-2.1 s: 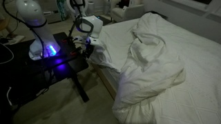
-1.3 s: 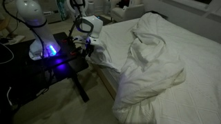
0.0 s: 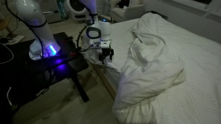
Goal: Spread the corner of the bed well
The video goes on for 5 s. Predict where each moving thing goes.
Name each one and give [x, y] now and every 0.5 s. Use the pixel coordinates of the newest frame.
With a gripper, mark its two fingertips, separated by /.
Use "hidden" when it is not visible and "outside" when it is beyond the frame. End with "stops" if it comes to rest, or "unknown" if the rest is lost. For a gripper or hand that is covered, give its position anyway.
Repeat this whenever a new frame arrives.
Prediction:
gripper: [104, 64]/[111, 60] [112, 73]/[119, 68] [116, 76]/[122, 71] [117, 74]/[123, 69] [116, 75]/[119, 72] [117, 74]/[117, 74] [115, 73]/[115, 73] [112, 75]/[112, 75] [112, 75]/[112, 75] stops

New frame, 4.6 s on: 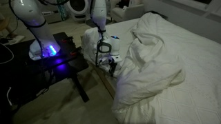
gripper: [112, 76]/[112, 76] [112, 77]/[113, 77] [106, 81]/[107, 80] [102, 84]/[106, 80] [99, 83]/[105, 79] [101, 80]/[108, 76] [106, 77]/[113, 72] [107, 77]/[114, 72] [109, 77]/[118, 71] [109, 81]/[120, 74] [110, 80]/[122, 75]

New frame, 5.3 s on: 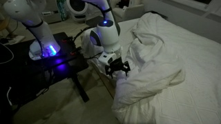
white duvet: [166, 71] [166, 71] [166, 71] [166, 71] [166, 71] [166, 71] [164, 71] [163, 70] [162, 70] stops
gripper: [113, 78]/[125, 76] [122, 74]/[134, 74] [124, 79]/[136, 81] [128, 82]/[136, 83] [131, 82]/[132, 82] [127, 71]/[127, 71] [117, 60]/[118, 60] [111, 56]/[111, 55] [105, 55]/[106, 54] [102, 54]/[102, 54] [99, 53]/[99, 53]

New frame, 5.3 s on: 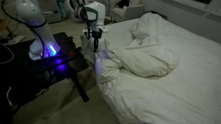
gripper: [96, 52]/[96, 51] [94, 50]/[95, 46] [105, 47]/[107, 41] [119, 48]/[121, 41] [128, 54]/[131, 48] [131, 63]/[136, 57] [132, 71]/[137, 66] [133, 74]/[137, 69] [135, 73]/[137, 71] [134, 71]/[134, 70] [128, 59]/[128, 58]

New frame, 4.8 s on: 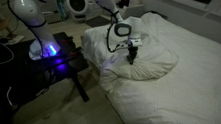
white duvet: [161, 71] [160, 70] [158, 70] [157, 69] [156, 68] [155, 67] stops
gripper: [132, 64]/[132, 64] [121, 50]/[121, 50] [110, 41]/[110, 41] [101, 37]/[101, 37] [94, 34]/[94, 34] [88, 32]/[88, 32] [87, 29]/[87, 29] [85, 29]/[85, 28] [93, 26]/[90, 24] [107, 27]/[105, 22] [116, 25]/[115, 19]

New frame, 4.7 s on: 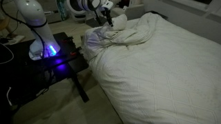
gripper: [112, 26]/[111, 21] [117, 23]/[115, 17] [114, 20]/[111, 15] [119, 27]/[116, 23] [119, 27]/[116, 23] [119, 29]/[116, 25] [120, 32]/[117, 28] [120, 35]/[118, 32] [120, 35]/[119, 34] [116, 26]/[116, 25] [108, 14]/[108, 14]

